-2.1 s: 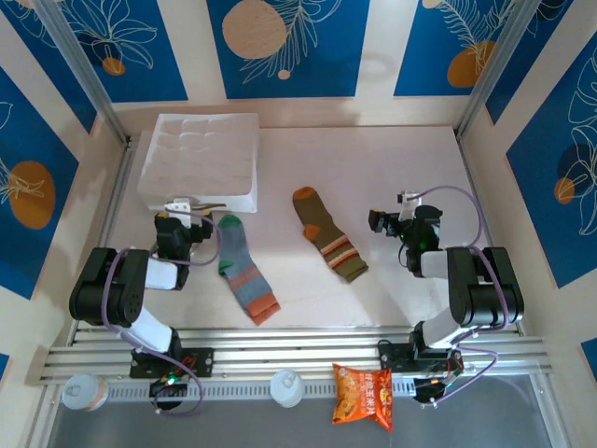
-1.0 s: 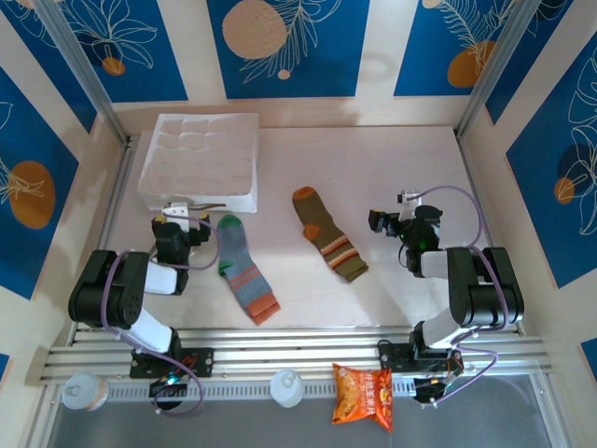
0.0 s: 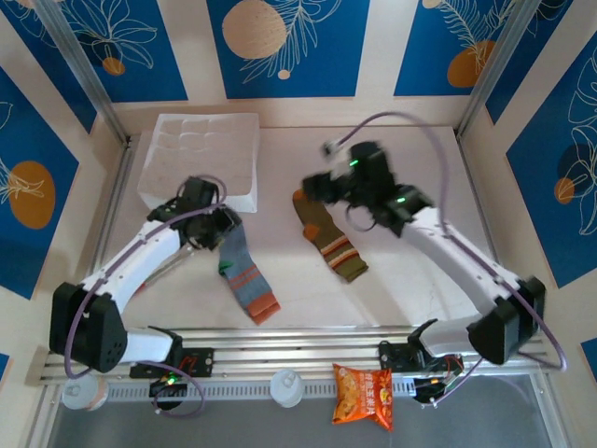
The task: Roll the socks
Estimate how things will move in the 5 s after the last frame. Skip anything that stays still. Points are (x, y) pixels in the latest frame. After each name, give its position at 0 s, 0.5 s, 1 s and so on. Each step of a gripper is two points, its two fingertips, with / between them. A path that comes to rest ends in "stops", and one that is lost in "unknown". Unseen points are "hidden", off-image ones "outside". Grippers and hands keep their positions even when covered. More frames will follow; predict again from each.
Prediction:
blue-gray sock with green toe and orange cuff: (244, 269) (244, 269) (246, 269) (256, 265) (262, 263) (262, 261) (260, 261) stops
robot's left gripper: (222, 235)/(236, 222) (235, 254)/(239, 251) (241, 254)/(242, 253) (258, 247)/(259, 246) (268, 243)/(268, 242) (260, 236)/(266, 234) (230, 241)/(238, 236) (242, 275)/(244, 273) (254, 287)/(255, 285) (242, 289)/(250, 282) (247, 286)/(251, 282)
robot's right gripper: (304, 181)/(317, 177) (281, 306)/(281, 293) (280, 314)/(275, 301) (277, 308)/(271, 291) (278, 305)/(272, 285) (280, 310)/(277, 300) (276, 305)/(276, 304) (273, 300)/(273, 300) (271, 297)/(271, 297) (267, 290)/(267, 290) (266, 289)/(267, 289)

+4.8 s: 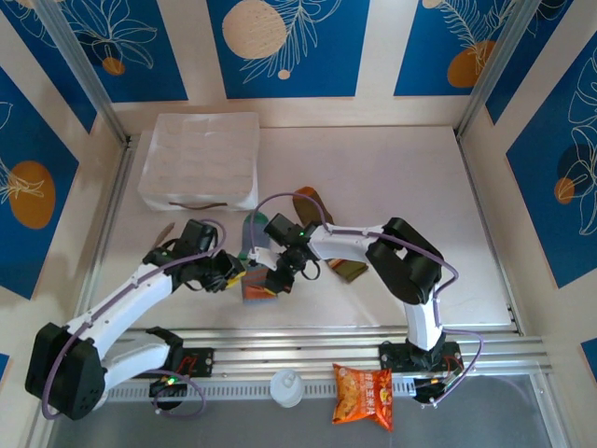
blue-gray sock with green toe and orange cuff: (257, 258) (257, 257) (255, 256) (254, 257) (250, 257) (248, 260) (245, 263) (246, 262) (246, 261) stops
robot's left gripper: (238, 279)/(244, 273) (251, 289)/(252, 287) (247, 297)/(248, 295) (247, 296)/(248, 295) (233, 297)/(243, 286) (220, 309)/(230, 294) (220, 306)/(228, 290) (225, 301)/(230, 285) (237, 310)/(241, 293) (241, 302)/(242, 297) (243, 300)/(243, 298)
robot's right gripper: (268, 290)/(268, 290) (266, 290)/(266, 289) (272, 294)/(273, 280) (273, 305)/(269, 289) (260, 293)/(259, 293) (250, 304)/(250, 304) (254, 301)/(254, 300) (257, 297)/(257, 296) (256, 297)/(256, 297) (257, 297)/(257, 297) (270, 308)/(271, 295)

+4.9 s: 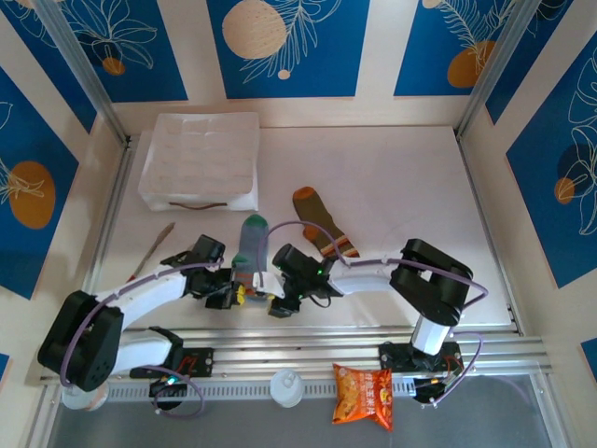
robot's left gripper: (243, 300)/(243, 298) (243, 301)/(244, 299) (243, 300)/(244, 297) (227, 308)/(233, 285) (231, 294)/(234, 285) (235, 299)/(241, 286) (239, 296)/(245, 285) (241, 295)/(245, 286) (241, 293)/(245, 285) (236, 293)/(241, 282) (225, 300)/(232, 278)
robot's right gripper: (270, 309)/(271, 297) (261, 302)/(261, 289) (260, 295)/(260, 295) (257, 293)/(257, 293) (256, 291)/(256, 291) (257, 290)/(257, 290) (257, 290)/(259, 289) (273, 303)/(276, 291) (261, 297)/(259, 284) (255, 284)/(255, 284) (252, 285)/(252, 284)

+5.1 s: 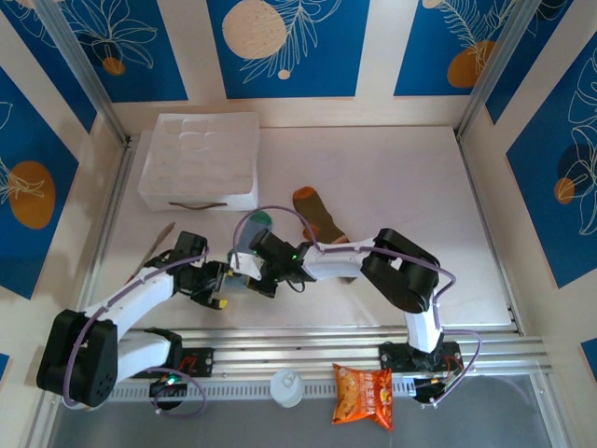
robot's left gripper: (225, 299)/(232, 277) (229, 297)/(234, 281) (236, 294)/(237, 293) (238, 295)/(238, 293) (238, 295)/(238, 293) (221, 302)/(229, 279) (219, 298)/(223, 276) (227, 291)/(231, 272) (228, 295)/(232, 280) (230, 297)/(232, 293) (231, 297)/(232, 293)
robot's right gripper: (251, 285)/(251, 284) (250, 285)/(250, 285) (255, 295)/(256, 290) (261, 300)/(259, 285) (256, 291)/(255, 286) (248, 287)/(248, 287) (245, 287)/(245, 287) (244, 289)/(244, 289) (245, 289)/(245, 289) (255, 302)/(257, 293) (258, 306)/(256, 287)

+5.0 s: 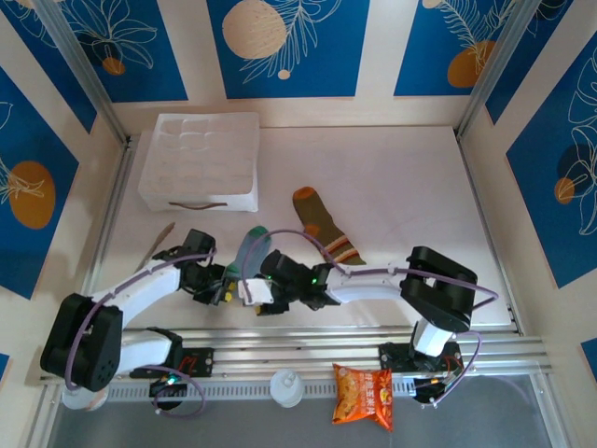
robot's left gripper: (231, 297)/(232, 293) (232, 296)/(233, 293) (220, 301)/(227, 282) (213, 296)/(220, 271) (220, 296)/(225, 276) (226, 292)/(228, 287) (228, 297)/(229, 292) (232, 297)/(233, 292) (227, 298)/(232, 283) (217, 292)/(223, 267) (228, 290)/(233, 270)
robot's right gripper: (258, 305)/(256, 287) (246, 296)/(245, 289) (242, 289)/(242, 288) (241, 287)/(241, 287) (241, 286)/(241, 286) (244, 286)/(244, 286) (257, 299)/(258, 282) (245, 299)/(244, 283) (246, 288)/(246, 287) stops

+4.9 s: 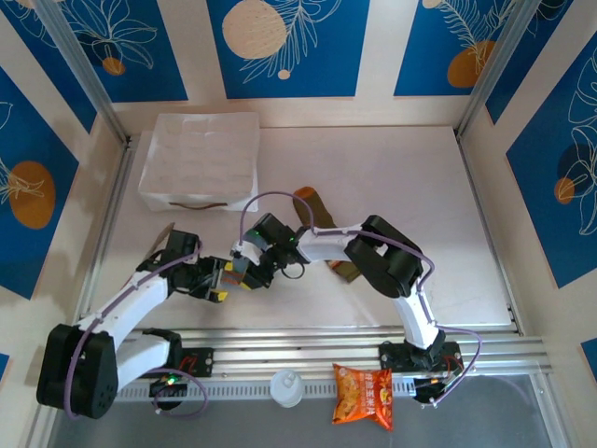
blue-gray sock with green toe and orange cuff: (243, 259) (248, 259) (252, 262) (255, 263) (255, 263) (250, 263) (253, 262) (255, 262) (260, 263) (263, 269) (264, 268)
robot's left gripper: (226, 291)/(231, 270) (234, 285)/(236, 278) (238, 289)/(239, 286) (237, 288)/(239, 285) (237, 288)/(238, 285) (221, 295)/(230, 269) (224, 286)/(231, 266) (236, 284)/(244, 268) (246, 278)/(248, 275) (249, 289)/(252, 286) (250, 289)/(252, 286)
robot's right gripper: (245, 286)/(245, 284) (246, 286)/(247, 284) (259, 299)/(261, 284) (252, 297)/(251, 280) (248, 288)/(248, 282) (249, 281)/(249, 280) (251, 279)/(251, 278) (256, 276)/(256, 275) (257, 277)/(258, 276) (264, 294)/(267, 279) (263, 297)/(264, 282)

